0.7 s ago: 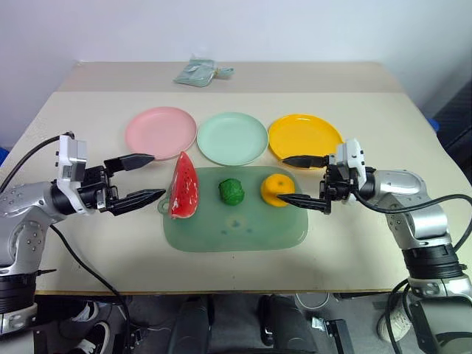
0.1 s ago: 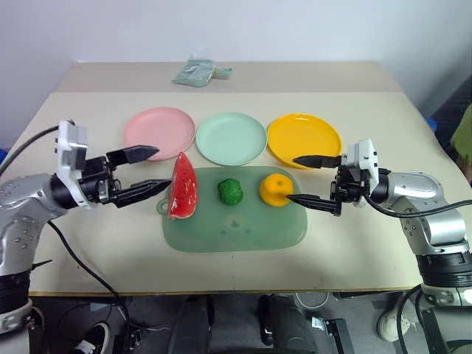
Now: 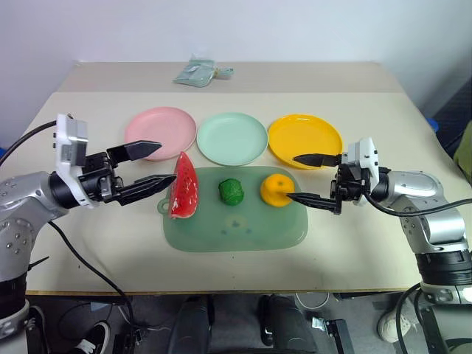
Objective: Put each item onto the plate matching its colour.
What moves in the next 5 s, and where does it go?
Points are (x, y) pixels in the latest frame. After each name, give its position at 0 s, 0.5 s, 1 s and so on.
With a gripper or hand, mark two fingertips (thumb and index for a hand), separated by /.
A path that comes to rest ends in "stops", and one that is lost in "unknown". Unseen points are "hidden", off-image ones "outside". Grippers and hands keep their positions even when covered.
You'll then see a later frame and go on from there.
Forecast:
red watermelon slice: (184, 189) (184, 189) (184, 189) (184, 189) (183, 188) (181, 185) (167, 136) (162, 111) (167, 120) stops
left gripper: (162, 145)/(177, 176) (168, 151)/(185, 163) (174, 156)/(193, 150) (173, 176)/(194, 172) (170, 179)/(190, 177) (170, 175)/(186, 173) (154, 126)/(170, 125) (149, 101)/(164, 101) (161, 85)/(183, 91) (194, 97)/(214, 120) (233, 158)/(240, 190)
right gripper: (293, 159)/(285, 195) (288, 154)/(282, 190) (284, 150)/(278, 184) (285, 151)/(278, 185) (286, 153)/(277, 187) (286, 154)/(278, 188) (282, 142)/(272, 177) (281, 128)/(266, 161) (286, 125)/(268, 157) (293, 131)/(278, 165) (297, 141)/(284, 174)

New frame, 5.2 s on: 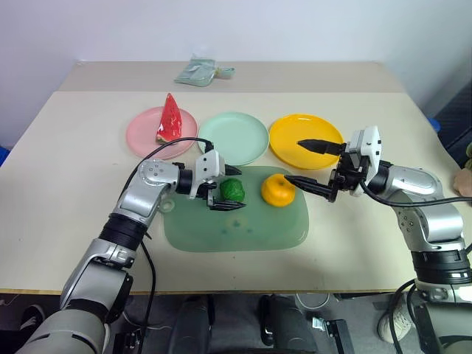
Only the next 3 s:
green lime: (232, 192) (236, 179) (239, 169) (241, 159) (243, 150) (238, 152) (238, 153)
yellow-orange citrus fruit: (277, 190) (277, 190) (276, 189) (274, 189) (273, 189) (276, 189) (277, 172)
left gripper: (242, 173)/(246, 204) (245, 166)/(251, 190) (239, 154)/(247, 179) (231, 140)/(239, 169) (223, 126)/(232, 159) (208, 154)/(213, 191) (198, 155)/(206, 192)
right gripper: (296, 142)/(284, 176) (296, 149)/(285, 183) (291, 153)/(279, 186) (283, 156)/(272, 188) (276, 159)/(264, 190) (270, 167)/(260, 194) (274, 155)/(264, 178)
human hand: (456, 188)/(468, 200) (456, 188)/(468, 200) (453, 186)/(467, 199) (450, 184)/(466, 198) (446, 182)/(465, 197) (451, 185)/(466, 199) (453, 187)/(467, 200)

